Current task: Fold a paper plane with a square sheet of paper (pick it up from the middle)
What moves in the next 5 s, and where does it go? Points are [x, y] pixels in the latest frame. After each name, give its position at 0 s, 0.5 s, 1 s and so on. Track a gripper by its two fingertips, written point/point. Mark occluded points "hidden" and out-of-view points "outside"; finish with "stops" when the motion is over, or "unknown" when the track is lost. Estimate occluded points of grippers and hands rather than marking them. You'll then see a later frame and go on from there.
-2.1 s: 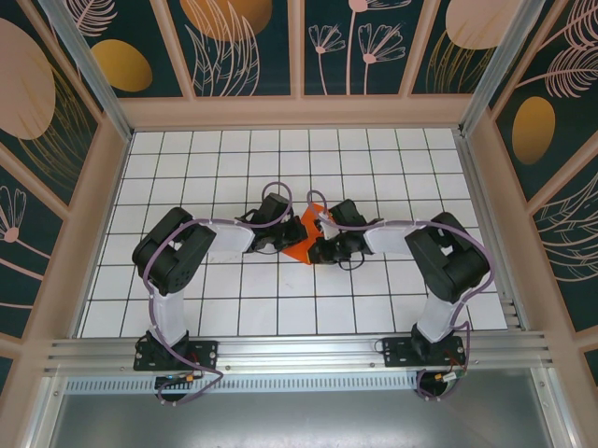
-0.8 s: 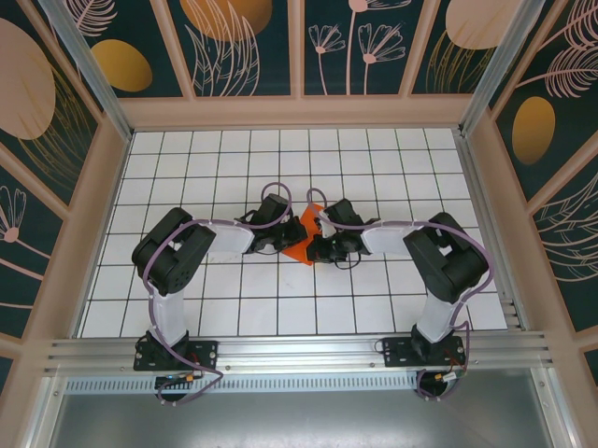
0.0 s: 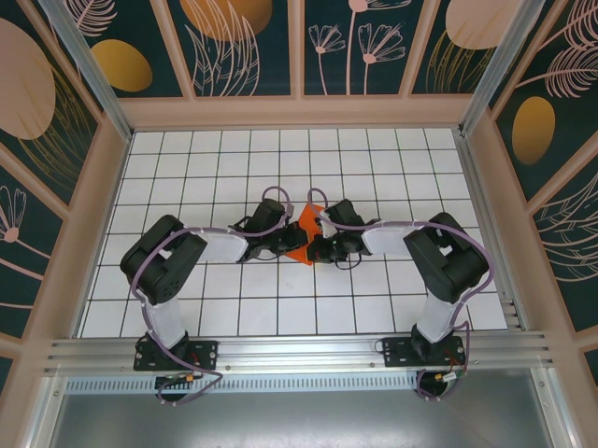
robot's left gripper: [307, 240]/[308, 240] [306, 244]/[307, 243] [303, 240]/[307, 238] [300, 229]/[304, 228] [288, 217]/[293, 215] [297, 220]/[299, 220] [306, 234]/[306, 234] stops

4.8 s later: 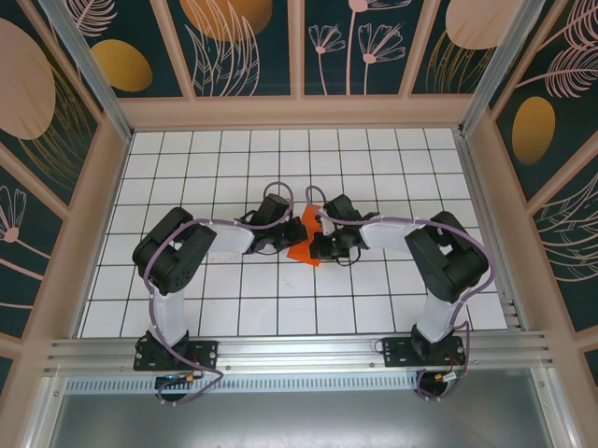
orange paper sheet: [311, 234] [311, 234] [311, 234] [310, 234] [311, 232] [313, 232] [310, 224] [270, 192] [266, 191] [274, 201] [279, 207]
robot's left gripper: [305, 236]/[305, 236] [304, 235]/[310, 233] [297, 224]/[305, 219] [297, 234]/[306, 229] [301, 239]/[309, 234] [309, 234]/[313, 231] [308, 227]/[309, 227] [278, 186]/[279, 186] [264, 200]/[265, 200] [280, 212]/[284, 213] [294, 200]/[321, 204]
robot's right gripper: [312, 256]/[312, 256] [324, 254]/[328, 255] [322, 231]/[331, 234] [321, 236]/[322, 236] [325, 234]/[326, 234] [325, 234]/[326, 235] [338, 205]/[354, 212] [358, 201]/[378, 211] [371, 203]/[391, 216] [381, 207]/[399, 221] [374, 208]/[392, 222]

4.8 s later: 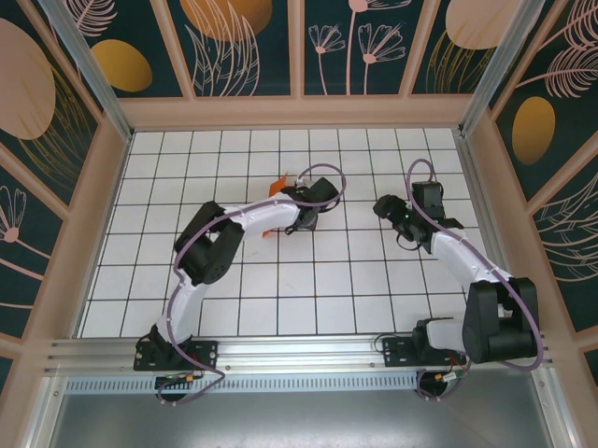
orange paper sheet: [278, 206] [280, 209] [281, 212] [293, 224] [306, 236] [306, 236] [306, 236] [306, 236] [304, 234] stops
robot's left gripper: [285, 212]/[303, 216] [277, 182]/[311, 183] [214, 214]/[244, 201] [211, 218]/[239, 203] [230, 216]/[252, 204] [287, 220]/[296, 216] [293, 231]/[300, 227] [292, 231]/[300, 227] [292, 230]/[300, 226] [292, 226]/[301, 222] [289, 217]/[294, 214]
robot's right gripper: [379, 207]/[397, 222] [345, 202]/[362, 213] [277, 204]/[289, 207] [263, 213]/[274, 213] [294, 237]/[307, 236] [319, 231]/[335, 237] [321, 240]/[335, 247] [317, 247]/[329, 253] [321, 244]/[324, 246] [308, 236]/[309, 236] [304, 237]/[305, 237]

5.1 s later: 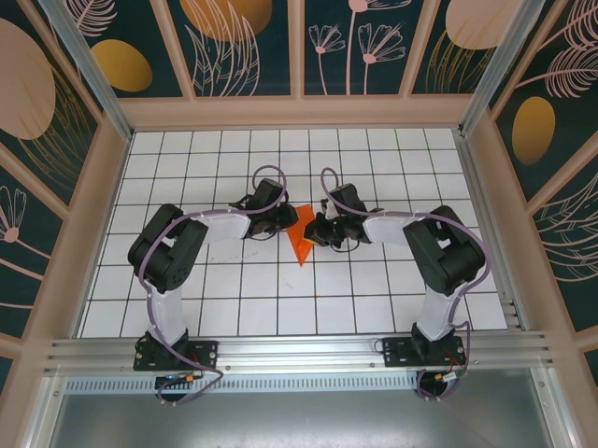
robot's left gripper: [289, 219]/[294, 217] [289, 222]/[294, 220] [290, 222]/[295, 220] [290, 222]/[295, 220] [290, 222]/[295, 220] [291, 222]/[296, 220] [281, 212]/[288, 208] [287, 219]/[289, 218] [296, 230]/[297, 230] [294, 237]/[295, 237] [293, 240]/[294, 240]

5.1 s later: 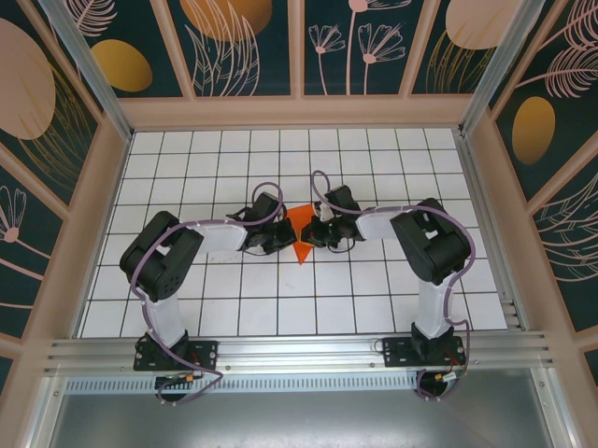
robot's left gripper: [293, 240]/[294, 240] [293, 240]/[293, 240] [293, 240]/[293, 240] [292, 240]/[293, 240] [292, 240]/[293, 240] [292, 240]/[293, 239] [292, 239]/[293, 238] [292, 231]/[298, 228] [307, 244]/[308, 244] [301, 251]/[301, 251] [300, 252]/[300, 251]
robot's right gripper: [301, 240]/[302, 240] [303, 239]/[304, 240] [298, 256]/[299, 256] [298, 260]/[298, 260] [298, 261]/[298, 261] [311, 237]/[311, 237] [312, 237]/[312, 237] stops

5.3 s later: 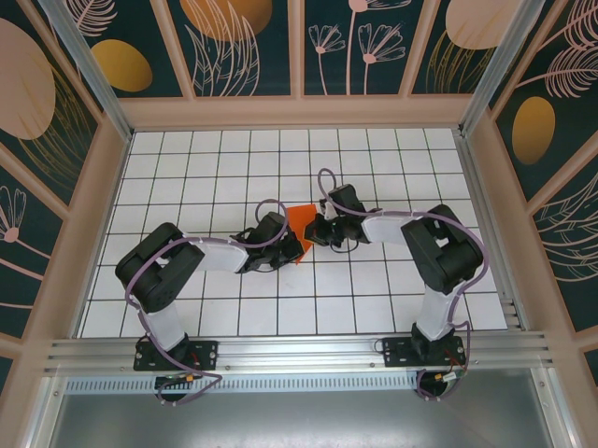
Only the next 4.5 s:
robot's left gripper: [300, 252]/[300, 251] [299, 252]/[300, 252] [299, 252]/[300, 251] [300, 251]/[300, 251] [309, 239]/[309, 239] [306, 246]/[306, 246] [308, 244]/[309, 244] [308, 246]/[309, 246] [302, 255]/[303, 255] [298, 261]/[299, 261]
robot's right gripper: [305, 237]/[305, 237] [312, 235]/[313, 236] [324, 219]/[324, 220] [311, 238]/[311, 239] stops

